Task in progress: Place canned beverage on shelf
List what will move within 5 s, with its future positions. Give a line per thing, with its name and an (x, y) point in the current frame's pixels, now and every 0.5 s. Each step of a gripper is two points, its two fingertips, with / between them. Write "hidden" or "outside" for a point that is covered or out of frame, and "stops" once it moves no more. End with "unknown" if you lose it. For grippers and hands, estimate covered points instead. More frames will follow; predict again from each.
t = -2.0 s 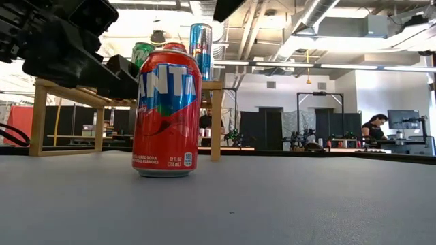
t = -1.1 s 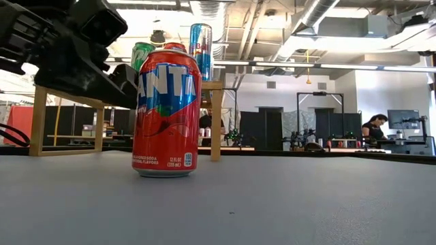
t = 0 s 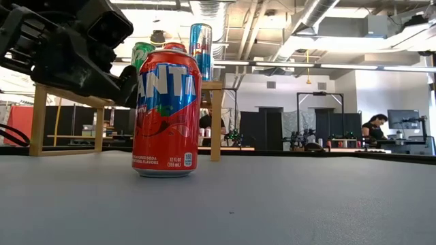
red Fanta can: (167, 113) (167, 113) (167, 113) (167, 113) (165, 112) (159, 111) (157, 111) (156, 75) (151, 40) (156, 34) (163, 46)
robot's left gripper: (154, 104)/(117, 93) (165, 66)/(131, 47) (182, 70)/(150, 51) (188, 66)/(158, 45) (192, 96)/(162, 79) (186, 80)/(146, 58) (183, 84)/(147, 66) (178, 52)/(148, 29) (157, 18)/(149, 2) (165, 19)/(165, 9) (168, 39)/(170, 27)

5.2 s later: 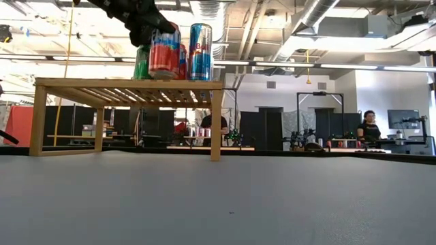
robot's left gripper: (170, 41)/(173, 29) (171, 46)/(174, 34) (172, 46)/(174, 34) (172, 45)/(173, 32) (171, 47)/(174, 34) (172, 41)/(175, 28) (169, 35)/(172, 23) (158, 4)/outside (145, 30)/(136, 14) (153, 47)/(151, 42) (163, 47)/(163, 47)

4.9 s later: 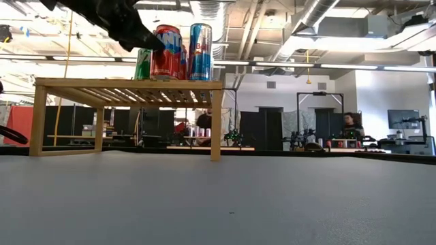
robot's left gripper: (163, 47)/(163, 46) (165, 49)/(165, 49) (165, 51)/(165, 51) (166, 48)/(166, 48) (152, 18)/(152, 18) (148, 9)/(148, 9) (144, 29)/(148, 27) (148, 45)/(157, 39) (149, 52)/(158, 46) (147, 54)/(155, 49) (147, 54)/(155, 49)

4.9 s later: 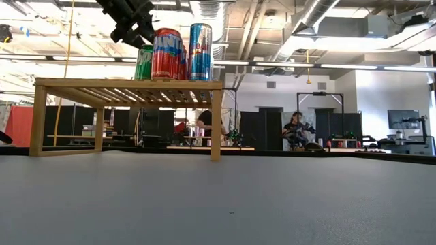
robot's left gripper: (147, 54)/(155, 49) (146, 50)/(156, 44) (146, 51)/(156, 44) (145, 51)/(154, 46) (144, 52)/(152, 47) (141, 52)/(148, 49) (137, 51)/(145, 48) (141, 53)/(148, 49) (138, 53)/(145, 49) (137, 52)/(145, 49) (132, 43)/(142, 38)

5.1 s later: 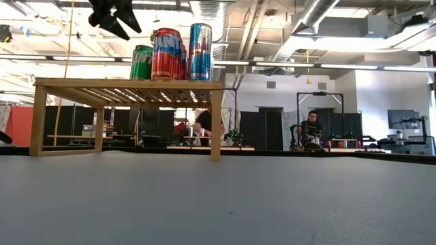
robot's left gripper: (129, 39)/(140, 33) outside outside outside outside outside outside (5, 42)/outside (74, 82)/(82, 72) (74, 103)/(92, 96) (76, 102)/(91, 91)

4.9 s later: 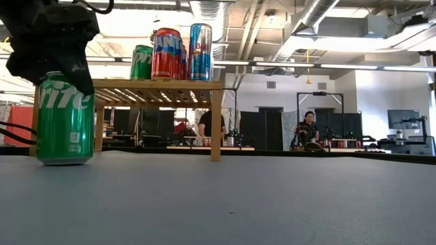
robot's left gripper: (77, 102)/(92, 91) (81, 93)/(93, 78) (102, 48)/(91, 22) outside (67, 15)/outside (75, 59)/(28, 42) (70, 106)/(33, 101) (76, 111)/(34, 107) (88, 102)/(46, 93) (99, 98)/(57, 89) (103, 107)/(69, 101)

